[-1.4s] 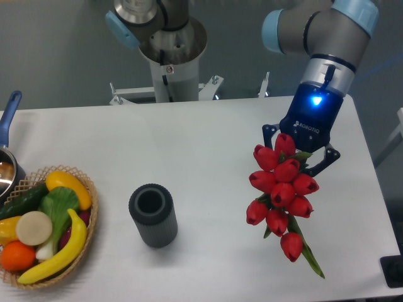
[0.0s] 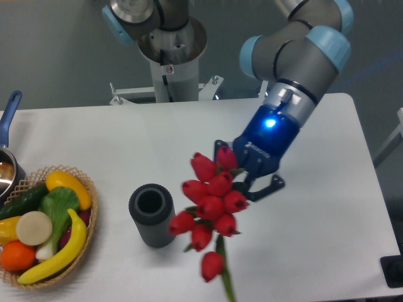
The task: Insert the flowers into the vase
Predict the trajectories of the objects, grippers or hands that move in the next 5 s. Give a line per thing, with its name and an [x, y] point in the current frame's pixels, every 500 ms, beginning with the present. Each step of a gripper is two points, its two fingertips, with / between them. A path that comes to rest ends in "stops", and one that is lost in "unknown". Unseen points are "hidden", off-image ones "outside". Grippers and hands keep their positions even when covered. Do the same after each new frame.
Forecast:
red tulip bouquet: [211, 211] [147, 186] [112, 165] [113, 164] [116, 166] [122, 174] [137, 189] [143, 196] [149, 207] [149, 203] [148, 199]
gripper: [227, 217]/[215, 208] [158, 195]/[148, 183] [122, 177]/[114, 164] [121, 177]/[114, 165] [125, 181]/[118, 169] [128, 185]/[121, 173] [142, 198]/[135, 186] [145, 202]/[138, 191] [152, 212]/[145, 201] [157, 219]/[145, 202] [167, 218]/[143, 184]

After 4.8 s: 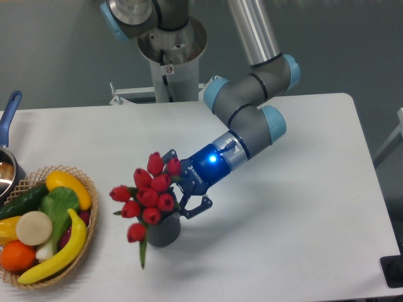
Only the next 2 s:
gripper: [166, 221]/[143, 189] [172, 211]/[146, 180] [203, 199]/[172, 174] [281, 172]/[243, 159] [322, 126]/[287, 111]

